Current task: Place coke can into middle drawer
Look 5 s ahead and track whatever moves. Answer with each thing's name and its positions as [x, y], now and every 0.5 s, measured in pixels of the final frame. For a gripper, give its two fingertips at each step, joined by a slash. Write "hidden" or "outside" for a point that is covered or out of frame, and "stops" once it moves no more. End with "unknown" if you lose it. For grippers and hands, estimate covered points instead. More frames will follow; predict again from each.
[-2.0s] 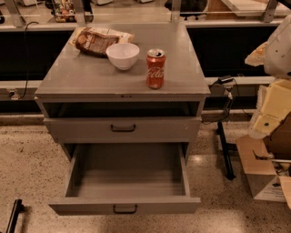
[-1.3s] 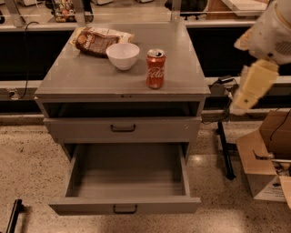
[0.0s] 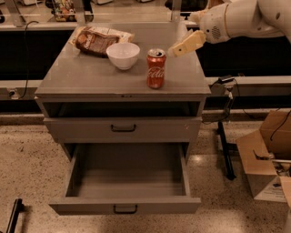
red coke can: [156, 69] [156, 69] [156, 69] [155, 69] [154, 70] [149, 66] [151, 55] [152, 65] [154, 75] [155, 87] [154, 100]
robot gripper: [170, 53]/[190, 18] [164, 58]/[183, 24] [158, 62]/[176, 30] [149, 69]/[166, 42] [142, 69]/[156, 52] [138, 64]/[152, 48] [141, 52]/[155, 36] [143, 63]/[157, 47] [145, 73]/[160, 58] [145, 85]/[161, 70] [144, 101]/[158, 84]

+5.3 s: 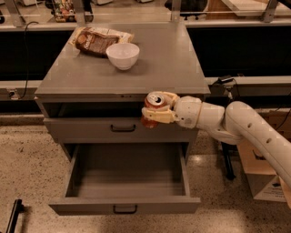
red coke can: [153, 110] [153, 119] [154, 131] [157, 138] [161, 150] [163, 161] [158, 165] [152, 169] [151, 171] [151, 172] [152, 174]
robot gripper: [143, 111]/[156, 94] [143, 123]/[156, 103] [145, 136]/[156, 115] [147, 142]/[157, 122] [152, 154]/[161, 135] [154, 166]/[162, 148] [149, 171]/[157, 153] [144, 176]/[151, 157] [143, 177]/[150, 158] [143, 178]/[150, 160] [146, 182]/[154, 157]

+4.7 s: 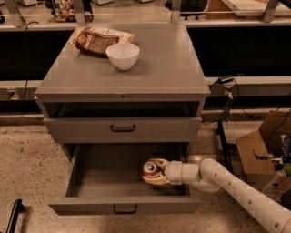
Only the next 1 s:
robot gripper: [143, 178]/[151, 161] [147, 184]/[156, 155] [151, 190]/[161, 150]

